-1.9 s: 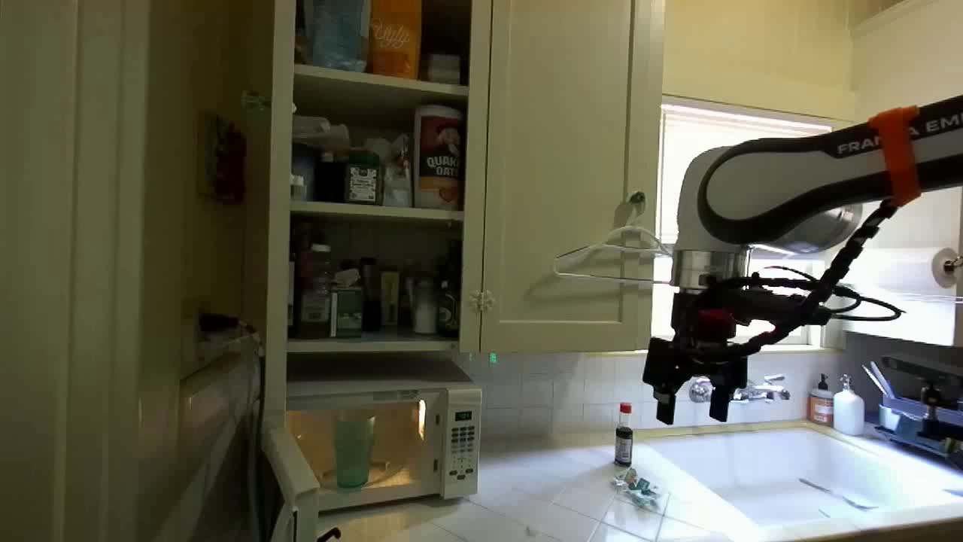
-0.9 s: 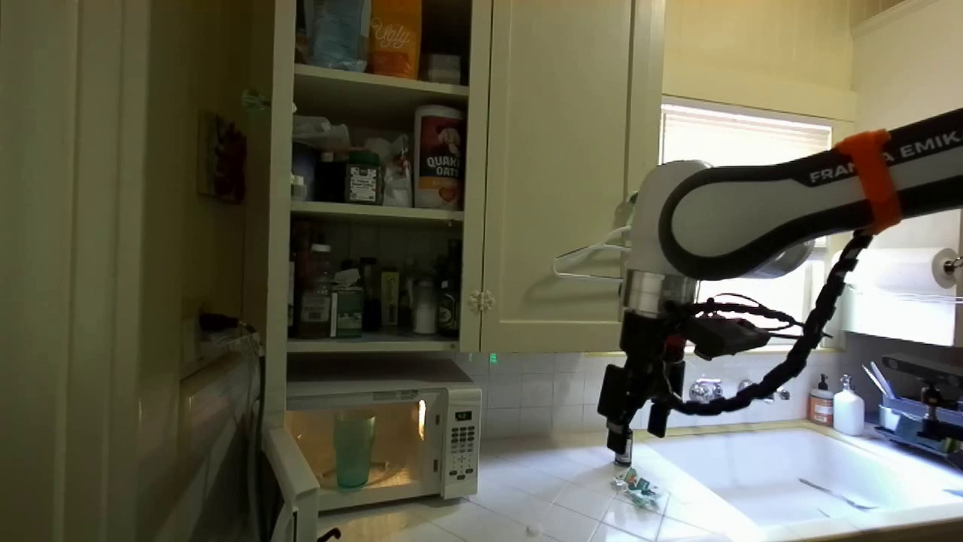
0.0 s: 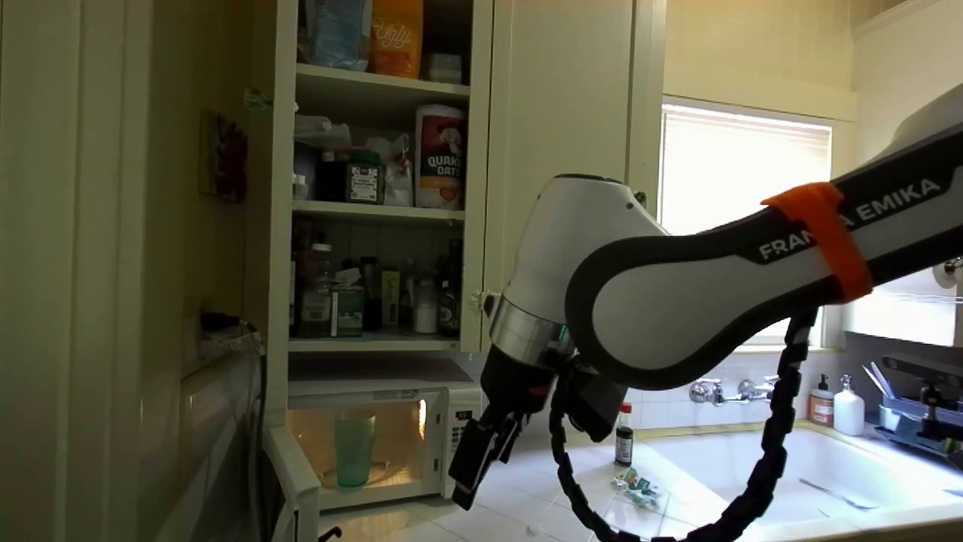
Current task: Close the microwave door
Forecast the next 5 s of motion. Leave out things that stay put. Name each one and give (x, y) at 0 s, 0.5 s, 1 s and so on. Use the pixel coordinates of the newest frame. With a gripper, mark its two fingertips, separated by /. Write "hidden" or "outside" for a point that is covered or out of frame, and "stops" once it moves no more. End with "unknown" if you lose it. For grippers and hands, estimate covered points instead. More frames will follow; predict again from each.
white microwave door: (287, 504) (287, 504) (287, 504) (287, 504) (287, 504) (287, 504) (305, 500) (327, 494) (344, 488) stops
gripper: (498, 458)/(464, 500) (492, 444)/(448, 473) (430, 449)/(376, 450) (337, 450)/(282, 429) (352, 480)/(304, 452) (349, 507)/(299, 482) (360, 509)/(306, 494) (412, 458)/(363, 450) (477, 379)/(434, 371) (460, 419)/(402, 420) (462, 449)/(395, 451)

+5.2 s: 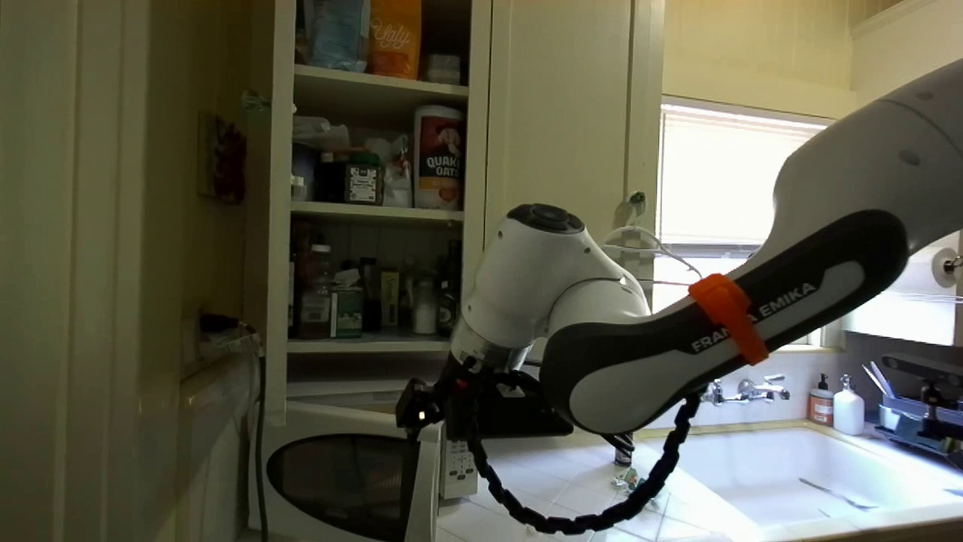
white microwave door: (348, 485) (348, 485) (348, 485) (349, 481) (352, 471) (355, 460) stops
gripper: (472, 435)/(413, 438) (457, 444)/(408, 454) (427, 448)/(379, 461) (416, 438)/(369, 449) (406, 440)/(361, 446) (414, 415)/(373, 420) (414, 418)/(373, 426) (415, 419)/(374, 428) (384, 441)/(340, 451) (380, 473)/(330, 482) (478, 496)/(428, 513)

